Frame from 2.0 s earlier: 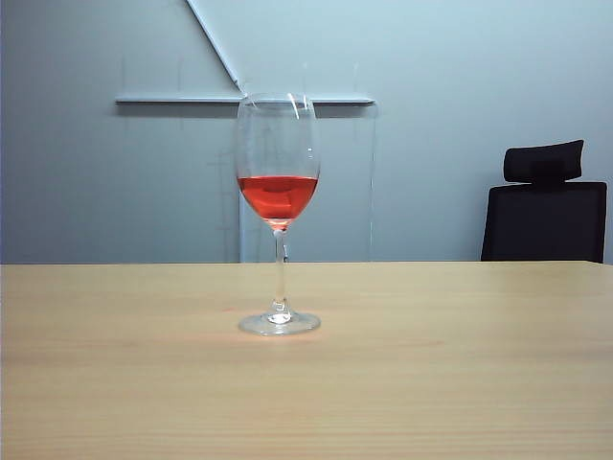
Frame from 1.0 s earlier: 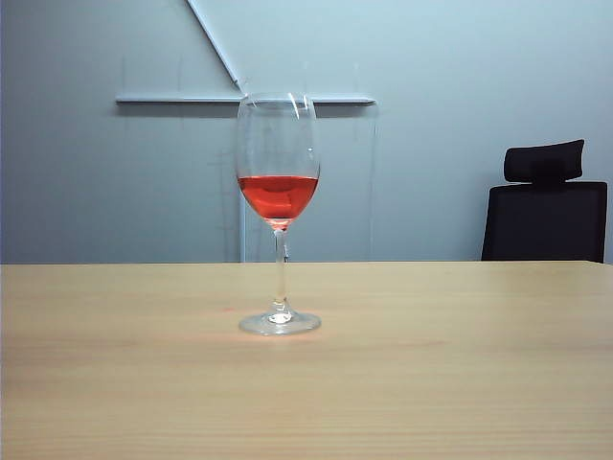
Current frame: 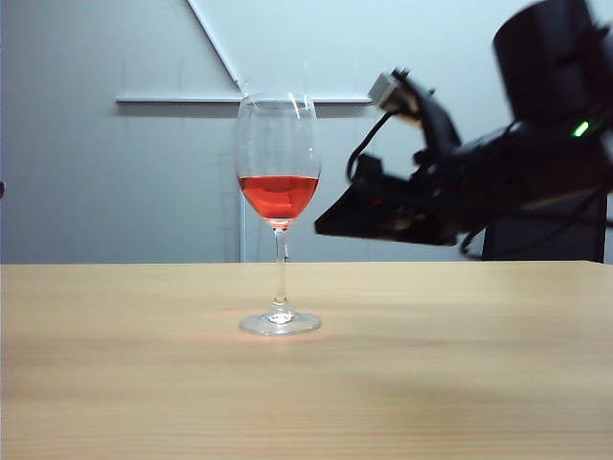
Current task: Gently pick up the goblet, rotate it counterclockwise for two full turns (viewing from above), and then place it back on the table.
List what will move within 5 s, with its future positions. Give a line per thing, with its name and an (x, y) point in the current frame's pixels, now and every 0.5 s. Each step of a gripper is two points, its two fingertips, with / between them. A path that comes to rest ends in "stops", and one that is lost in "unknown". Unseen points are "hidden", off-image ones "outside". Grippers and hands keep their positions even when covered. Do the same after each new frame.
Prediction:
goblet with red liquid: (279, 209) (279, 209) (279, 209) (279, 209) (277, 209) (276, 209) (278, 208) (279, 206) (287, 154) (331, 152) (331, 174)
robot's left gripper: (3, 193)/(3, 193) (2, 193)/(2, 193) (2, 192)/(2, 192) (2, 193)/(2, 193) (2, 193)/(2, 193) (3, 193)/(3, 193) (3, 192)/(3, 192) (2, 193)/(2, 193) (1, 183)/(1, 183) (0, 178)/(0, 178) outside
robot's right gripper: (316, 228)/(358, 233) (258, 231)/(299, 236) (253, 242)/(295, 243) (252, 242)/(288, 244) (254, 236)/(283, 238) (256, 239)/(280, 241) (262, 240)/(271, 241) (265, 241)/(269, 241) (272, 190)/(276, 191) (313, 184)/(317, 187) (320, 203)/(325, 205)

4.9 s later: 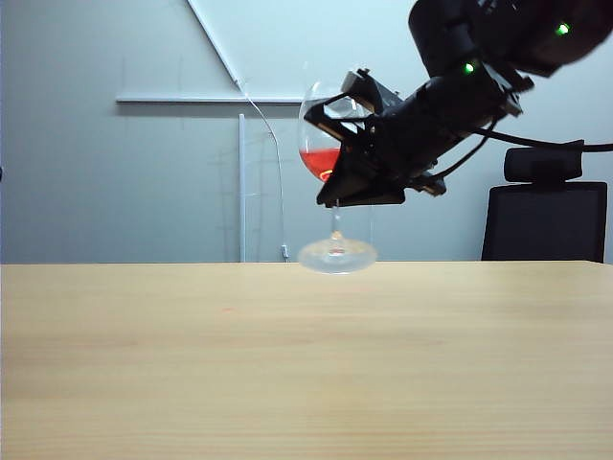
goblet with red liquid: (336, 174) (295, 173) (263, 150) (293, 74) (340, 85) (342, 131) (301, 131) (222, 77) (264, 19) (348, 80) (353, 138)
robot's left gripper: (0, 177)/(0, 177) outside stops
robot's right gripper: (320, 202)/(324, 204) (286, 202)/(290, 202) (248, 184)/(252, 186) (273, 103)/(276, 106) (339, 112)/(344, 116) (332, 175)/(337, 178) (291, 160)/(296, 162) (202, 120)/(207, 122) (233, 60)/(238, 63) (339, 108)/(345, 111) (308, 185)/(313, 188)

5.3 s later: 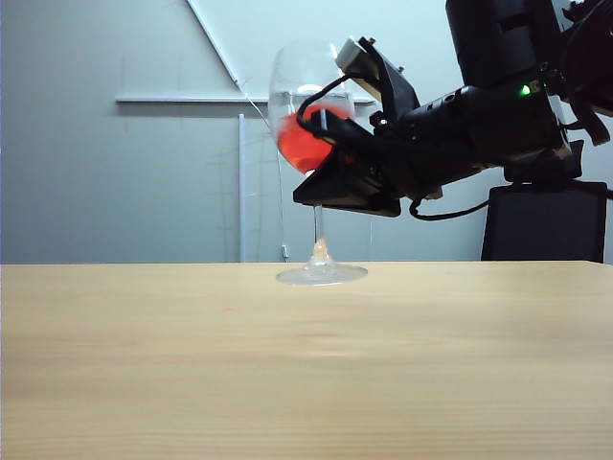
goblet with red liquid: (315, 159) (304, 162) (299, 190) (292, 205) (295, 209) stops
robot's right gripper: (299, 195)/(303, 197) (288, 206)/(292, 206) (285, 227)/(289, 227) (280, 240)/(284, 240) (282, 239)/(287, 238) (273, 231)/(295, 230) (280, 246)/(310, 246) (349, 190)/(383, 195) (468, 85)/(468, 85) (521, 62)/(521, 62) (521, 63)/(521, 63)

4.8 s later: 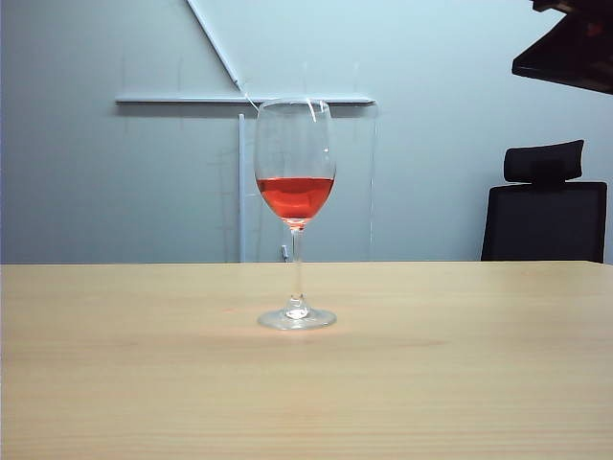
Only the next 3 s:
robot's right gripper: (521, 62)/(521, 63) (564, 50)/(564, 50) outside outside outside outside unknown

